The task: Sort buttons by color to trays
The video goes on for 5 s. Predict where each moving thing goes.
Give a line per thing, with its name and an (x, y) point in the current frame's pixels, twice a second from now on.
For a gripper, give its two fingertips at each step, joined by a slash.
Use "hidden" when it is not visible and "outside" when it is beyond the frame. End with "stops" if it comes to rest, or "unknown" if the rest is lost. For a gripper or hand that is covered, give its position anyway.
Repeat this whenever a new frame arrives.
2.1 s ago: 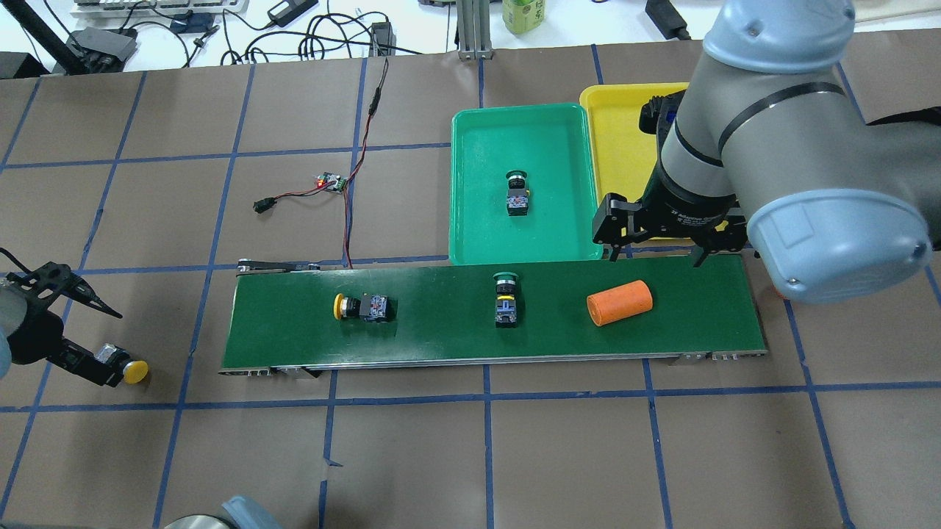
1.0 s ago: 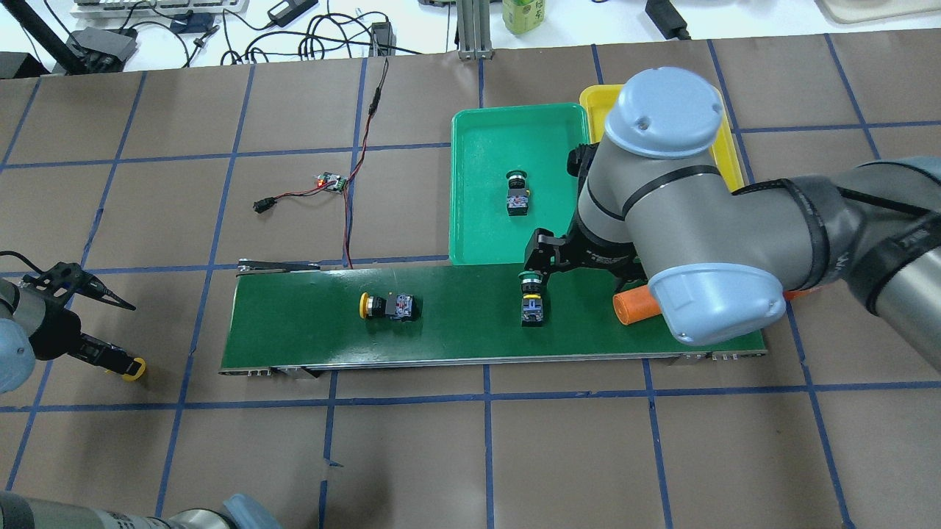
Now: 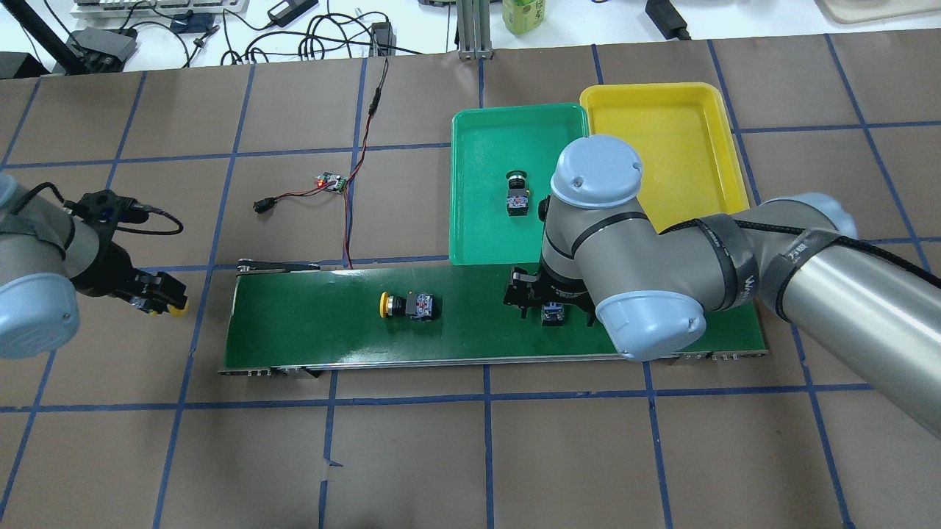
yellow push button: (409, 306) (419, 304) (430, 304) (441, 304) (453, 303) (464, 303) (475, 303) (487, 301) (495, 301) (505, 301) (521, 301)
yellow push button: (160, 303) (252, 288) (304, 303) (323, 307) (335, 306) (347, 306) (357, 306) (369, 306) (377, 304) (387, 304) (403, 304)
green push button: (553, 298) (558, 298) hidden hidden hidden (540, 174) stops
plain orange cylinder: hidden hidden (695, 300) (704, 299) (715, 298) (726, 297) (738, 297) (750, 295) (766, 297) (811, 308) (824, 331)
robot's left gripper: (153, 296)/(196, 298) (251, 293)/(295, 285) (290, 309)/(337, 300) (276, 284)/(333, 274) (201, 229)/(274, 220) (189, 214)/(266, 208) (187, 213)/(266, 207) stops
robot's right gripper: (527, 312)/(587, 320) (544, 322)/(572, 327) (545, 304)/(567, 307) (553, 224)/(574, 228) (542, 176)/(560, 180) (544, 172)/(574, 179) (567, 150)/(621, 172) (603, 190)/(645, 238) (611, 216)/(645, 271) (605, 233)/(639, 288) (591, 246)/(620, 301)

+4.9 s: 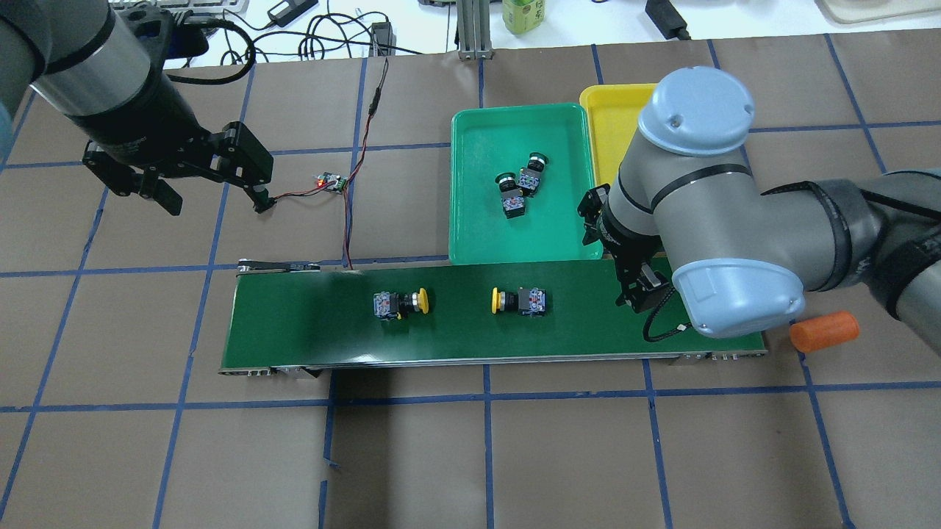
yellow push button: (519, 301) (528, 300) (542, 300) (553, 300) (564, 291) (576, 266) (636, 215) (669, 195) stops
yellow push button: (401, 304) (411, 303) (423, 302) (436, 302) (448, 301) (460, 301) (471, 301) (483, 301) (495, 300) (503, 300) (516, 299)
robot's left gripper: (183, 209)/(262, 202) (184, 209)/(263, 202) (184, 208)/(262, 201) (183, 207)/(261, 199) (182, 207)/(261, 199) (182, 207)/(261, 200) (180, 207)/(260, 200) (180, 211)/(259, 204) (185, 217)/(264, 211) (198, 227)/(276, 219) (209, 242)/(284, 233)
robot's right gripper: (594, 242)/(624, 297) (585, 258)/(612, 312) (562, 270)/(589, 321) (562, 278)/(587, 325) (567, 283)/(583, 314) (576, 257)/(590, 282) (644, 186)/(660, 208) (675, 178)/(691, 198) (683, 153)/(715, 191) (686, 160)/(731, 207) (676, 207)/(732, 260)

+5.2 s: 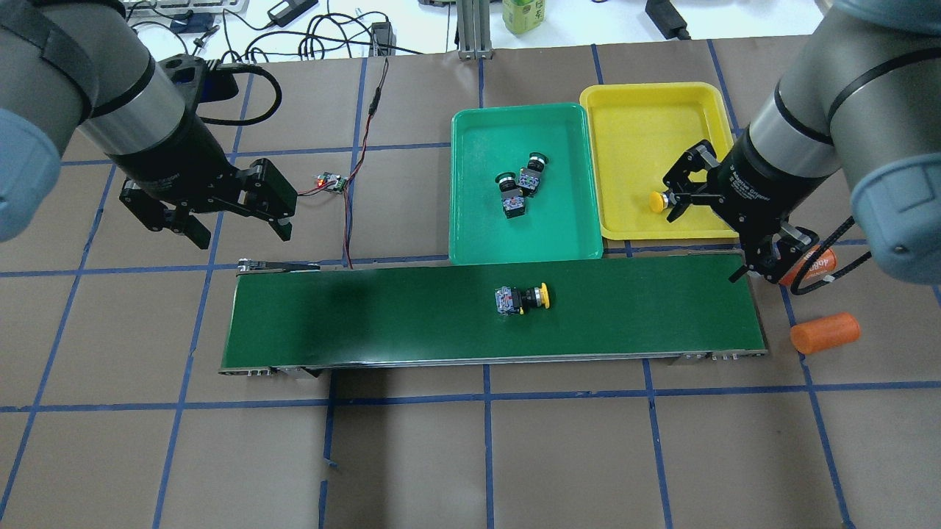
yellow push button: (522, 298) (535, 298) (544, 298) (559, 297) (567, 297) (579, 297) (588, 296) (598, 278) (615, 234) (632, 191) (639, 171)
robot's left gripper: (212, 243)/(286, 235) (211, 238)/(284, 229) (216, 232)/(289, 220) (212, 221)/(285, 207) (209, 219)/(283, 205) (206, 218)/(281, 204) (212, 224)/(285, 211) (218, 228)/(290, 215) (224, 217)/(295, 203) (226, 203)/(296, 188) (221, 200)/(292, 186)
robot's right gripper: (677, 221)/(732, 276) (661, 250)/(707, 307) (637, 256)/(673, 312) (608, 254)/(637, 308) (592, 245)/(617, 298) (587, 252)/(612, 303) (588, 257)/(612, 307) (604, 268)/(613, 286) (620, 215)/(632, 232) (643, 164)/(655, 177) (648, 144)/(668, 158)

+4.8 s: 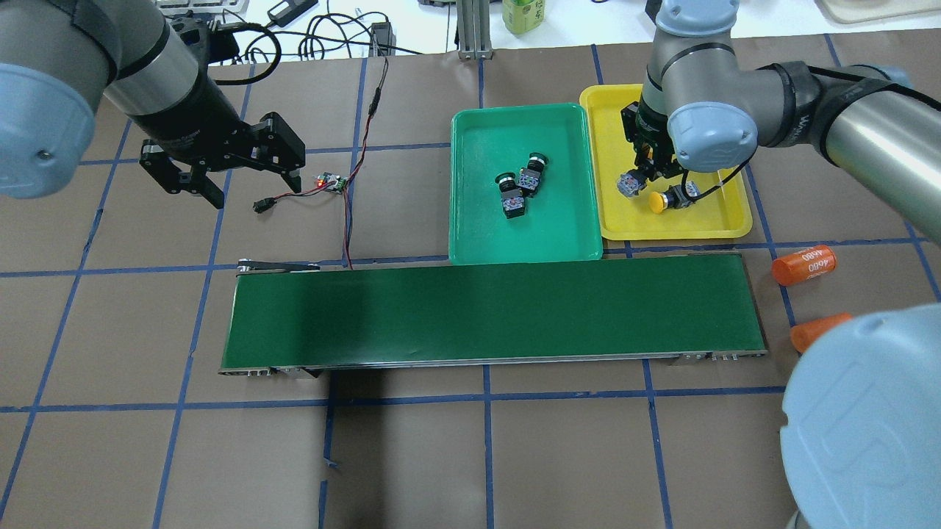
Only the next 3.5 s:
robot's left gripper: (225, 200)/(296, 186) (217, 203)/(289, 189) (217, 190)/(290, 175) (209, 185)/(283, 172) (192, 185)/(270, 173) (185, 193)/(266, 180) stops
robot's right gripper: (650, 150)/(663, 162) (645, 137)/(682, 158) (666, 137)/(729, 157) (704, 166)/(791, 172) (684, 201)/(771, 207) (647, 202)/(729, 207) (673, 199)/(757, 208) (673, 201)/(757, 209)

